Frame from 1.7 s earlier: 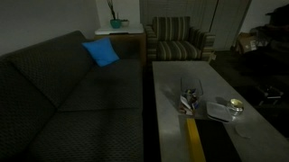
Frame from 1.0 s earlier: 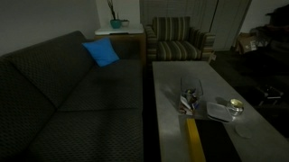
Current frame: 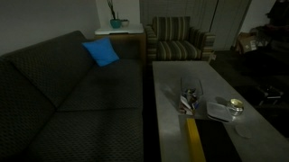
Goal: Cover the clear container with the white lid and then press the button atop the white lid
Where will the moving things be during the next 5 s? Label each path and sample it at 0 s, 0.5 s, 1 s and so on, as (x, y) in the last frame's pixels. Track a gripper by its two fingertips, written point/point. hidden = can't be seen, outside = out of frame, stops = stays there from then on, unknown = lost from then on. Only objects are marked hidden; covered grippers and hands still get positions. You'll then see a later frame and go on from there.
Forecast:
gripper: (287, 24)/(274, 19) (269, 57)/(252, 57) (264, 60)/(247, 62) (246, 66)/(234, 71) (234, 83)/(223, 88) (232, 83)/(221, 88) (230, 83)/(219, 88) (227, 90)/(219, 96) (221, 98)/(216, 105) stops

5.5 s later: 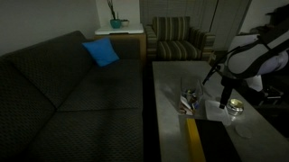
gripper: (225, 99)/(222, 108) (231, 92)/(228, 101) (227, 100)/(227, 110) (220, 102)/(221, 112) (221, 108)/(223, 119) (222, 109)/(224, 120) (217, 105)/(220, 116) (218, 105)/(220, 117) (219, 107)/(220, 118) (219, 109)/(219, 115) (219, 108)/(219, 114)

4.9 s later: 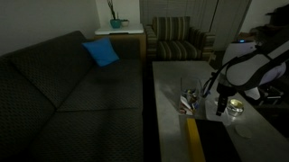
white lid: (217, 112) (218, 106) (222, 94) (233, 81) (237, 73) (227, 68) (214, 66) (197, 68) (192, 70) (188, 75) (188, 81)
gripper: (219, 109)/(219, 115) (220, 102)/(219, 108) (225, 89)/(223, 95) (236, 76)/(234, 83) (239, 68)/(238, 74) (232, 60)/(231, 67) (214, 60)/(214, 68) (200, 63)/(199, 70) (196, 65)/(193, 70) (192, 71)/(189, 75) (192, 78)/(189, 83)

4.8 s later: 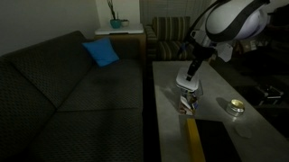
white lid: (187, 80) (190, 83) (193, 84) (196, 86) stops
gripper: (192, 76)/(189, 80) (193, 79)/(191, 84) (196, 80)/(194, 85) (200, 81)/(199, 87) (199, 79)/(199, 88) (200, 75)/(200, 84) (200, 78)/(200, 82) (199, 82)/(199, 82) (198, 86)/(198, 86) (197, 85)/(197, 85) (201, 85)/(201, 85)

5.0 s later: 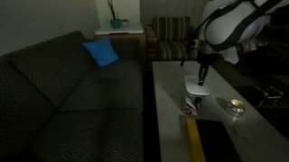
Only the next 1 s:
gripper: (201, 85)/(201, 85) (208, 82)/(208, 84) (211, 78)/(211, 86)

